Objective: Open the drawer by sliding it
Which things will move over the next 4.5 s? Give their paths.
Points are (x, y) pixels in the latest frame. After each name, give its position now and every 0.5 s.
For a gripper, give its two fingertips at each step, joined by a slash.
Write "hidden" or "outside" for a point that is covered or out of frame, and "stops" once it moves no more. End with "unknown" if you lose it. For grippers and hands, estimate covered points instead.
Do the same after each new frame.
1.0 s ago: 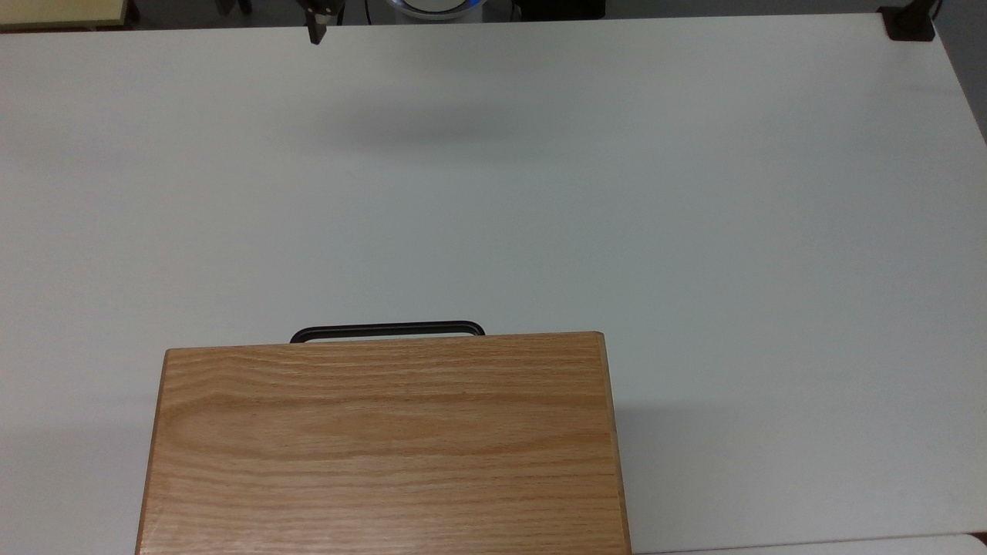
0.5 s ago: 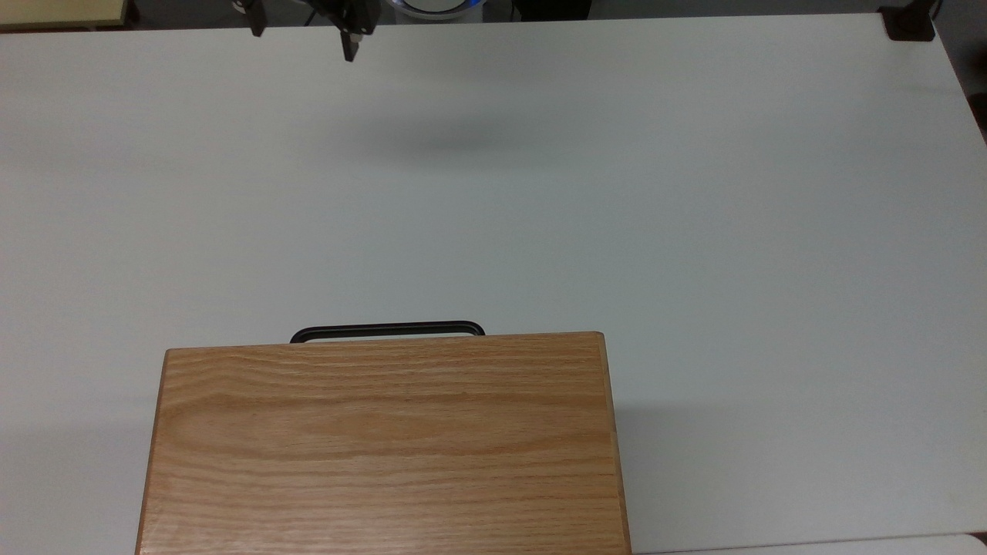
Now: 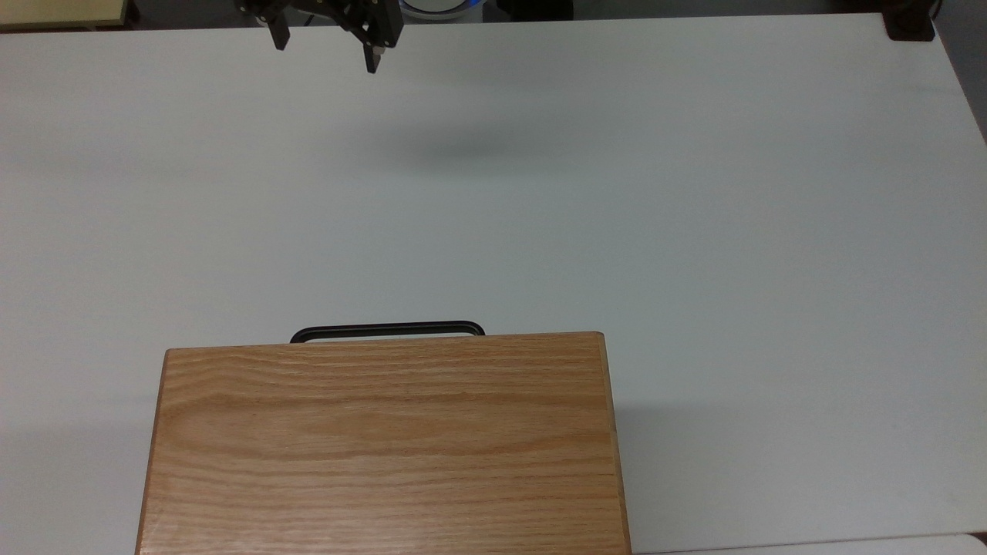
wooden drawer with black handle: (386, 469) (386, 469) (386, 469) (386, 469) (386, 469) (386, 457) (391, 351) (393, 282) (392, 262) (392, 256)
gripper: (289, 42)/(370, 63) (337, 146)/(395, 187) (371, 231)/(384, 277) (384, 299)/(385, 338) (379, 332)/(380, 342) (379, 329)/(380, 338) (384, 214)/(387, 223) (387, 152)/(392, 162) (392, 78)/(430, 110) (334, 2)/(416, 18)

